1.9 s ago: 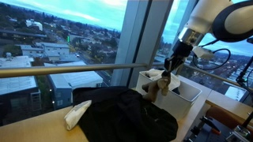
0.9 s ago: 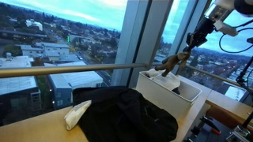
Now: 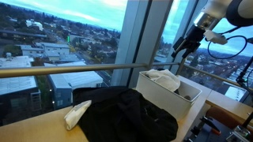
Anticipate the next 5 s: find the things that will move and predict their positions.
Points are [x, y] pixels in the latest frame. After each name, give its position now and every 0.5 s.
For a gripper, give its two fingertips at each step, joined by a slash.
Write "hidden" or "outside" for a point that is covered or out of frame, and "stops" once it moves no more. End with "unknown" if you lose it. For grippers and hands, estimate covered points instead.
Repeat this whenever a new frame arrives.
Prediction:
small white cloth: [77, 114] [77, 114] [77, 114] [77, 114] [77, 114] [77, 115] [77, 118] [78, 117] [83, 106] [96, 84] [117, 63]
gripper: [183, 58]/[173, 57] [159, 70]/[149, 72] [135, 71]/[123, 74] [114, 79]/[101, 85] [98, 92]/[84, 100] [87, 109]/[71, 121] [90, 113]/[75, 125] [89, 115]/[81, 122] [88, 110]/[87, 111] [101, 73]/[101, 73] [122, 55]/[122, 55]

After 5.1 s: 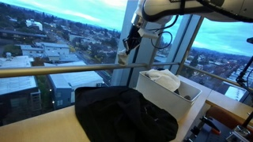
small white cloth: [123, 58] [140, 64] [157, 72] [170, 84] [169, 91] hidden hidden hidden hidden hidden hidden
black jacket: [123, 116] [123, 116] [123, 116] [123, 116] [123, 116] [123, 116] [123, 116] [123, 116] [124, 116] [126, 113] [133, 107]
gripper: [127, 54]/[127, 55] [144, 57]/[143, 57] [162, 67]/[162, 67] [182, 78]/[179, 78] [179, 70]/[171, 71] [154, 76]/[143, 79] [133, 98]/[121, 105] [134, 103]/[123, 110] [135, 108]/[124, 115] [131, 109]/[127, 112] [136, 88]/[136, 88]

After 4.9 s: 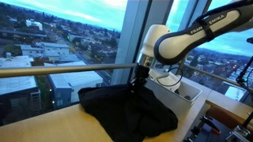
black jacket: [128, 112] [144, 96] [155, 81] [169, 62] [188, 50] [205, 41] [210, 41] [204, 45] [182, 56] [180, 60] [178, 68]
gripper: [133, 96]/[132, 96] [147, 65]/[146, 65] [166, 32]/[166, 32] outside outside outside outside outside outside [186, 15]/[185, 15] [182, 35]/[181, 35]

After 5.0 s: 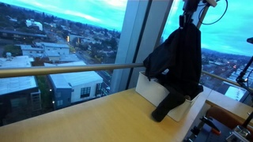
black jacket: [178, 68] [174, 76] [169, 82] [169, 84] [170, 85] [169, 85] [168, 84] stops
gripper: [182, 35]/[181, 35] [178, 53]/[178, 53] [175, 72]/[174, 72] [177, 83]/[176, 83] [171, 89]/[170, 89] [170, 90]/[169, 90] [173, 69]/[169, 71] [170, 57]/[163, 60] [162, 75]/[159, 81] [159, 79]/[163, 87] [159, 90]/[169, 97]

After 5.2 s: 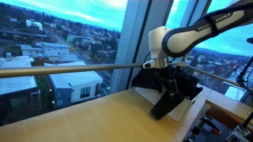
black jacket: [167, 84] [169, 85] [168, 84] [168, 83] [168, 83] [168, 83] [168, 84] [169, 86] [171, 86] [171, 85] [172, 80]
gripper: [161, 93]/[171, 98] [164, 98]/[173, 103] [163, 94]/[167, 96] [172, 66]/[173, 66] [169, 71]/[173, 73] [161, 86]/[170, 90] [160, 93]/[168, 97] [163, 98]/[171, 102] [167, 101]/[170, 102] [168, 100]/[169, 100] [170, 77]/[170, 77]

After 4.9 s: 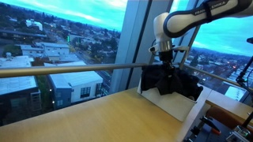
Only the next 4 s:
gripper: [169, 81]/[169, 81] [180, 62]/[180, 62] [178, 79]/[178, 79] [175, 95]/[175, 95] [174, 96]/[174, 96] [172, 91]/[173, 94] [168, 74]/[170, 79] [167, 66]/[168, 71] [167, 66]/[168, 71]

